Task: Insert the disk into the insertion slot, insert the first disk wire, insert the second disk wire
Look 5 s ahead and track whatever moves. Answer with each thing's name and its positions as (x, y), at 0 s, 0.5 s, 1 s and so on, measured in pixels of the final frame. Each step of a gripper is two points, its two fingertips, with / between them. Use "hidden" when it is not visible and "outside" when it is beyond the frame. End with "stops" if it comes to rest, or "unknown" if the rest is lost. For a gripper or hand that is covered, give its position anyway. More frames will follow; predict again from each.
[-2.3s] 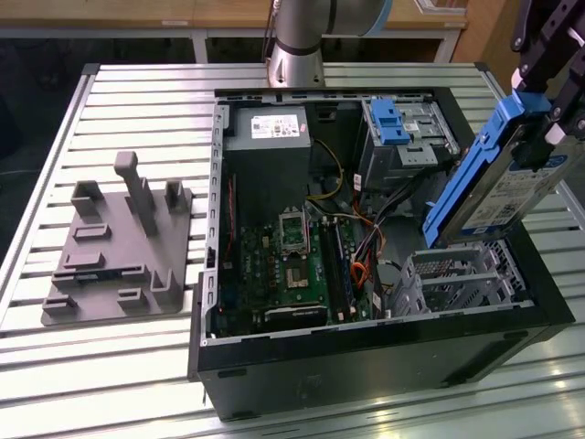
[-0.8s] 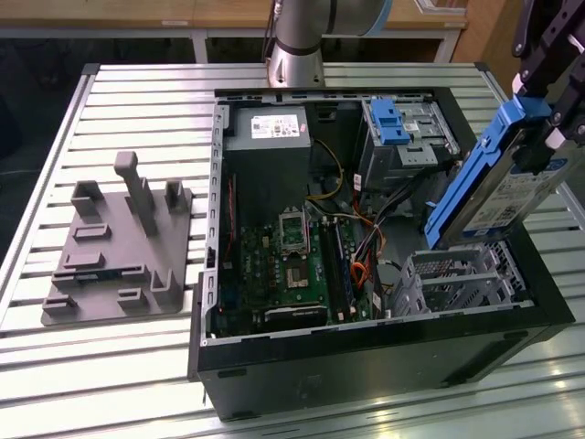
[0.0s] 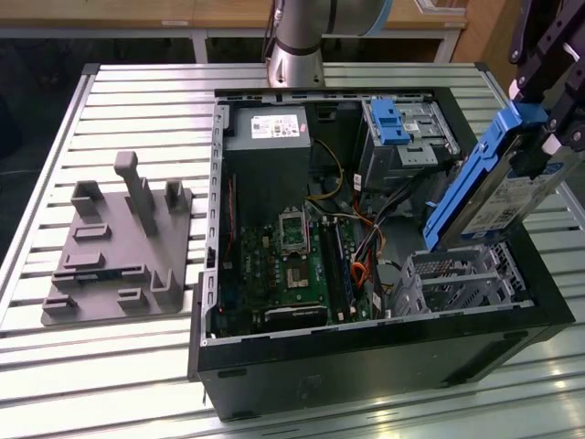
hard disk in blue caddy: (506, 184) (506, 187) (505, 190) (504, 193) (503, 195) (502, 197) (501, 200) (500, 205) (498, 208) (495, 210) (494, 213)
gripper: (495, 128)/(512, 149) (495, 129)/(513, 150) (494, 133)/(511, 153) (493, 135)/(510, 156) (493, 137)/(510, 158) (492, 140)/(509, 160) (492, 143)/(508, 164) (490, 147)/(507, 167) (489, 149)/(506, 170) (489, 152)/(505, 172) (488, 154)/(504, 174)

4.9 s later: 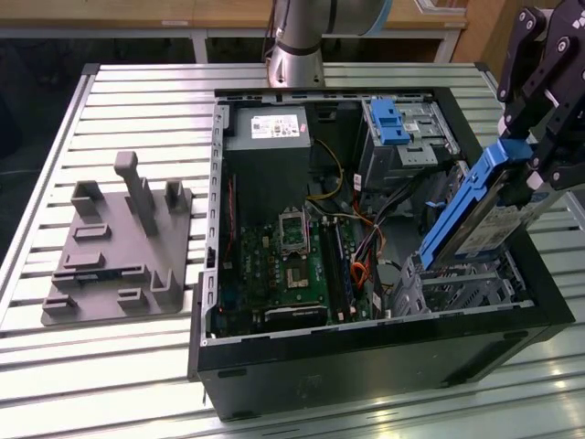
hard disk in blue caddy: (495, 212) (493, 214) (491, 217) (490, 220) (488, 222) (485, 225) (482, 230) (479, 234) (475, 239) (470, 245) (459, 257)
gripper: (488, 153)/(504, 174) (487, 155)/(503, 176) (486, 158)/(501, 178) (485, 160)/(500, 180) (483, 163)/(498, 183) (482, 166)/(497, 186) (480, 169)/(495, 189) (478, 174)/(492, 193) (475, 179)/(489, 199) (472, 186)/(486, 205) (469, 192)/(482, 211)

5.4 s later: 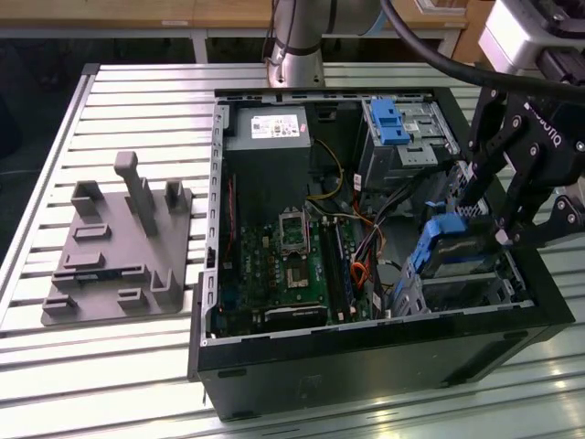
hard disk in blue caddy: (450, 267) (442, 283) (439, 289) stops
gripper: (467, 191)/(483, 215) (464, 186)/(487, 219) (464, 186)/(487, 219) (464, 186)/(487, 219) (464, 186)/(487, 219) (462, 184)/(485, 216) (460, 180)/(483, 210) (456, 172)/(479, 200) (461, 163)/(483, 190) (473, 162)/(496, 189) (481, 171)/(506, 195)

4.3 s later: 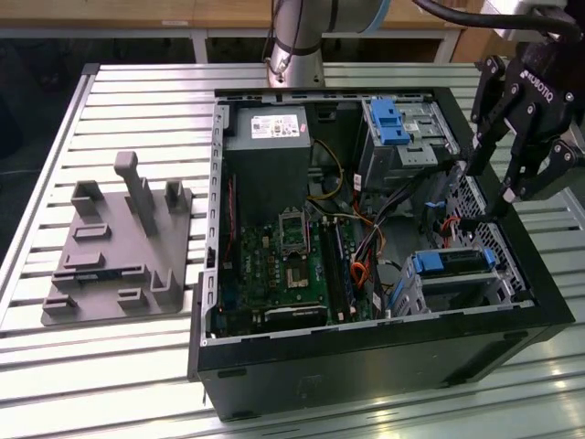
gripper: (468, 162)/(491, 188) (478, 167)/(503, 192) (483, 174)/(507, 198) (478, 177)/(499, 201) (471, 172)/(491, 194) (469, 175)/(490, 197) (468, 179)/(489, 201) (465, 184)/(487, 205) (462, 187)/(483, 207) (461, 192)/(476, 206) (462, 192)/(477, 206)

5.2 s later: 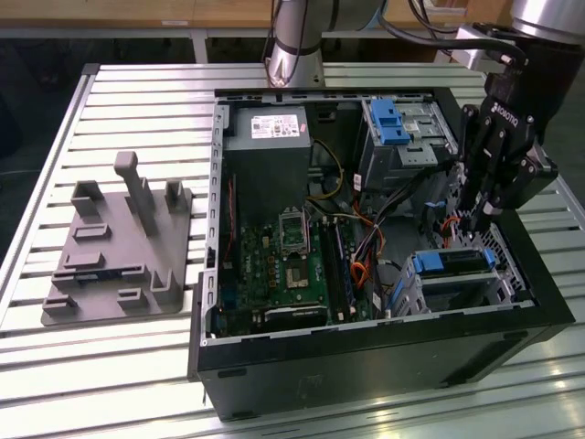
gripper: (464, 192)/(479, 205) (465, 193)/(480, 206) (466, 195)/(481, 207) (466, 195)/(481, 207) (468, 198)/(479, 207) (469, 199)/(480, 207) stops

